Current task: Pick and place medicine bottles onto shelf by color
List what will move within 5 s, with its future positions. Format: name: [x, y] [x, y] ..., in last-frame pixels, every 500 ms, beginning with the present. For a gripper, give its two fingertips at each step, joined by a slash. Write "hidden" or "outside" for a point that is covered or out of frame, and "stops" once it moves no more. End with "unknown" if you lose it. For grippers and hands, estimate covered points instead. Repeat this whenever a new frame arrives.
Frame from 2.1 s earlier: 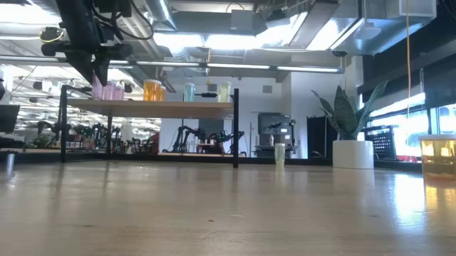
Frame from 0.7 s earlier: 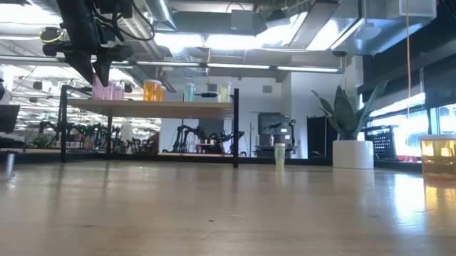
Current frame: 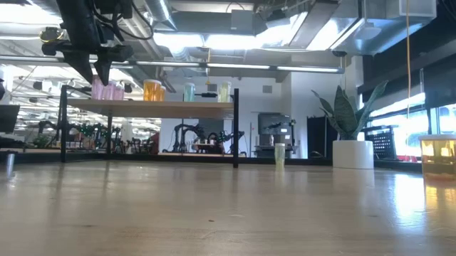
robot's left gripper: [95, 84]/[106, 85] [97, 79]/[109, 79] [94, 68]/[105, 67] [137, 31]/[139, 25] [151, 11]/[149, 1] [152, 8]/outside [153, 10]/[154, 0] [153, 12]/[155, 3] [154, 17]/[157, 8] [154, 20]/[158, 12] [154, 20]/[158, 12]
robot's right gripper: outside outside outside outside outside [312, 5]/[312, 13] [261, 26]/[260, 32] [227, 70]/[228, 72] [228, 85]/[229, 86] stops

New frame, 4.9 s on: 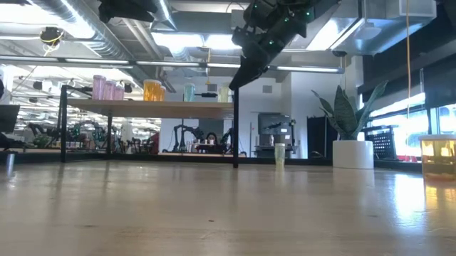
robot's right gripper: [231, 87]/[232, 88] [228, 92]/[229, 92] [233, 88]/[234, 89] [250, 71]/[252, 72] [269, 100]/[274, 104] [275, 115]/[280, 118] [279, 124]/[286, 125] [275, 137]/[284, 138] [277, 141]/[285, 141] [277, 146]/[285, 146] [279, 146]/[283, 146]

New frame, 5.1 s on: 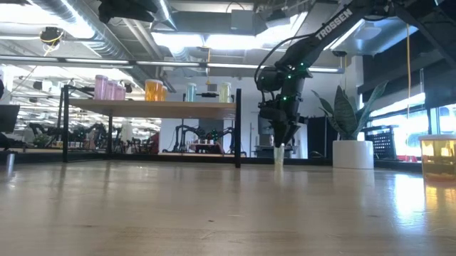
pale yellow-green medicine bottle: [279, 154] [280, 149] [278, 131] [275, 107] [267, 81] [240, 56] [228, 72] [227, 83] [227, 88] stops
robot's right gripper: [279, 146]/[283, 146] [283, 144]/[287, 144] [279, 120]/[282, 121] [275, 102]/[279, 103] [267, 67]/[271, 69] [241, 42]/[243, 45] [232, 63]/[234, 65] [230, 74]/[231, 76] stops

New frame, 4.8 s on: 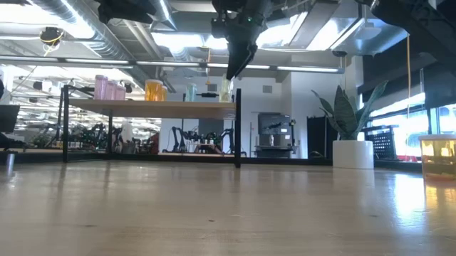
robot's left gripper: [153, 21]/[156, 14] [153, 21]/[156, 14] [153, 21]/[156, 14] [153, 21]/[156, 14] [153, 21]/[156, 14] [153, 21]/[156, 14] [153, 21]/[156, 14] [153, 22]/[156, 14] [152, 21]/[154, 12] [182, 13]/[183, 2] [227, 17]/[231, 7]
robot's right gripper: [230, 78]/[231, 79] [230, 78]/[231, 79] [229, 77]/[231, 79] [230, 78]/[232, 79] [232, 80]/[235, 81] [238, 82]/[240, 83] [243, 61]/[245, 65] [278, 16]/[281, 24] outside/[308, 1] outside/[358, 12] [417, 19]/[404, 34]

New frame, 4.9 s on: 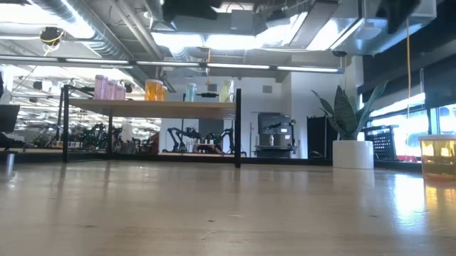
robot's left gripper: [217, 16]/[221, 6] [240, 23]/[245, 13] [241, 23]/[246, 12] stops
robot's right gripper: [402, 16]/[393, 30] [438, 59]/[424, 70] [438, 83]/[422, 92] [431, 85]/[417, 94] [431, 85]/[417, 94] [441, 82]/[423, 92] [436, 82]/[414, 94] [439, 82]/[416, 99] [452, 124]/[428, 130] [455, 150]/[429, 151] [445, 151]/[427, 153]

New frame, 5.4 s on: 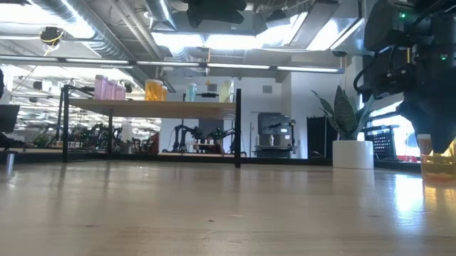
orange medicine bottle with white cap: [438, 158] [398, 128] [331, 112] [285, 133] [269, 152] stops
robot's left gripper: [243, 21]/[246, 9] [243, 20]/[246, 9] [243, 20]/[246, 9] [221, 8]/outside outside outside outside outside outside outside outside
robot's right gripper: [442, 152]/[428, 153] [408, 118]/[398, 125] [337, 102]/[323, 108] [286, 127]/[274, 130] [271, 148]/[260, 150] [271, 152]/[259, 151] [274, 149]/[262, 152] [272, 148]/[259, 151] [274, 141]/[260, 146] [264, 94]/[252, 105] [280, 15]/[269, 34]

